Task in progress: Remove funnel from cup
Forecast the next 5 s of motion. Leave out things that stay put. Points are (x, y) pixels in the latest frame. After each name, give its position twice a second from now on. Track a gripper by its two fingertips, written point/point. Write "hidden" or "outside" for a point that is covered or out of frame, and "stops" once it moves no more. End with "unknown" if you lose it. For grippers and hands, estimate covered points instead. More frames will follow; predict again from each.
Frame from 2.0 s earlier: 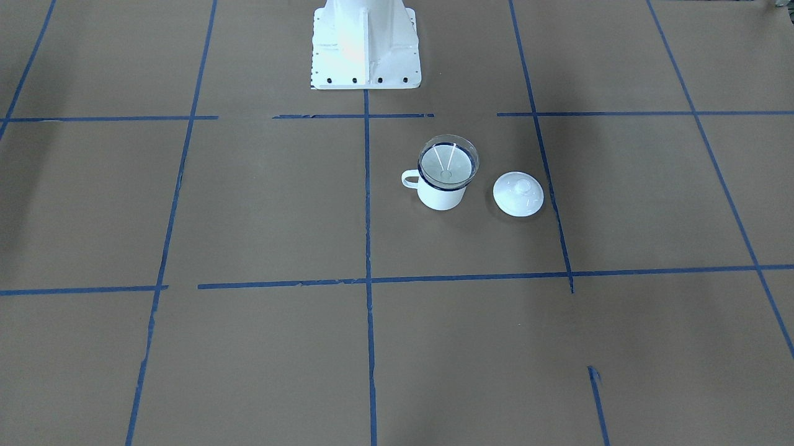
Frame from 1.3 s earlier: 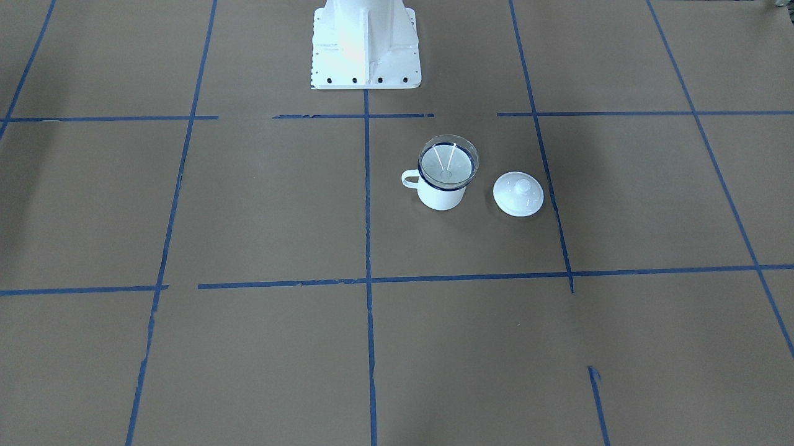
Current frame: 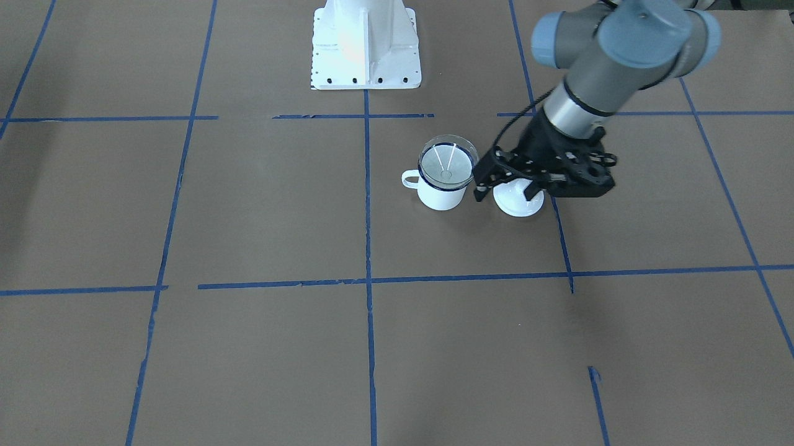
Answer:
clear plastic funnel: (448, 168) (448, 168) (448, 168) (448, 168) (453, 166) (458, 164) (467, 181) (479, 226) (499, 305) (522, 340) (521, 339)
robot's left gripper: (530, 200)/(484, 199) (441, 163)/(397, 171) (436, 159)/(394, 168) (436, 161)/(400, 168) (425, 161)/(418, 162) (429, 159)/(427, 160) (455, 161)/(453, 161) (463, 224)/(462, 224) (509, 320)/(509, 321) (528, 344)/(528, 345) (525, 343)/(525, 344)

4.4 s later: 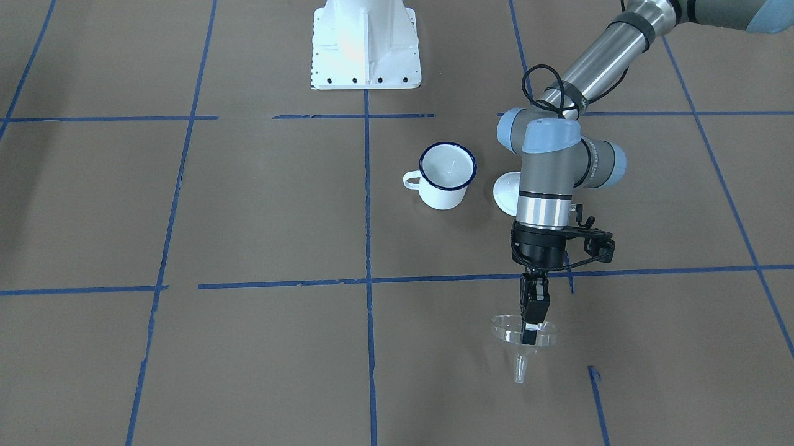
robot's left gripper: (527, 343)/(527, 344) (525, 343)/(525, 344) (525, 332)/(523, 346) (525, 301)/(505, 313) (529, 243)/(486, 252) (559, 198)/(509, 199) (569, 175)/(526, 172) (558, 187)/(518, 190) (545, 187)/(505, 190) stops

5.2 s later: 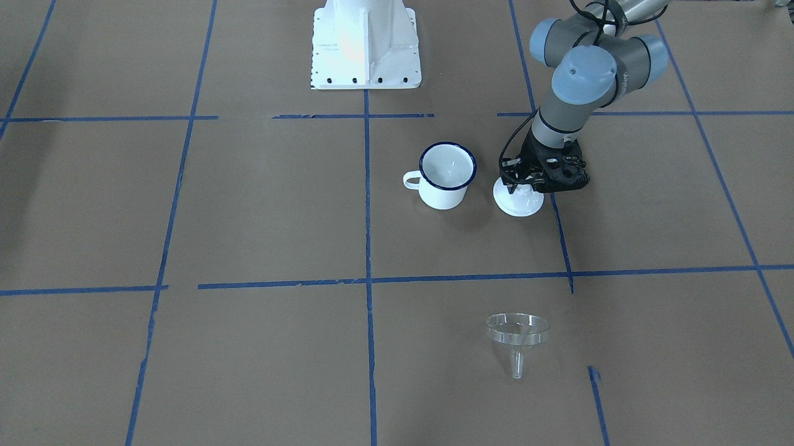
white round lid: (519, 193) (519, 192) (522, 185) (523, 177) (500, 154) (476, 150) (452, 155) (449, 158) stops
robot's left gripper: (535, 189)/(510, 192) (533, 190)/(514, 192) (530, 189)/(515, 190) (540, 170)/(524, 172) (525, 140)/(508, 143) (477, 141)/(461, 145) (462, 146)/(446, 150) (460, 148)/(444, 152) (461, 151)/(445, 155) stops

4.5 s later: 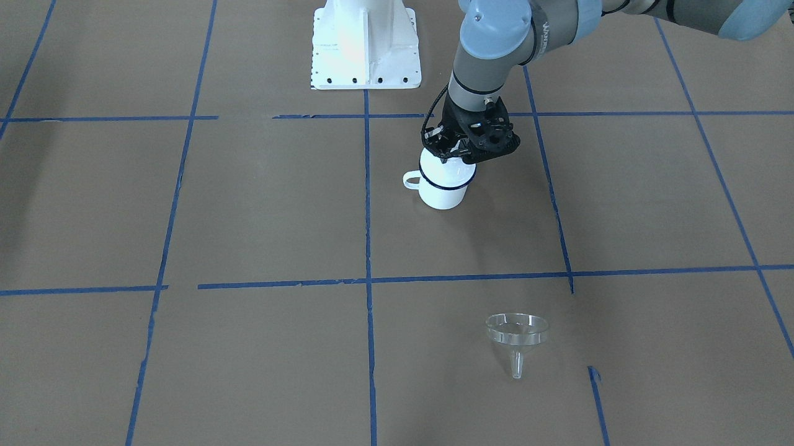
robot's left gripper: (460, 156)/(444, 160) (461, 157)/(444, 161) (482, 151)/(438, 160) (619, 172)/(565, 169) outside/(784, 179) outside outside stops

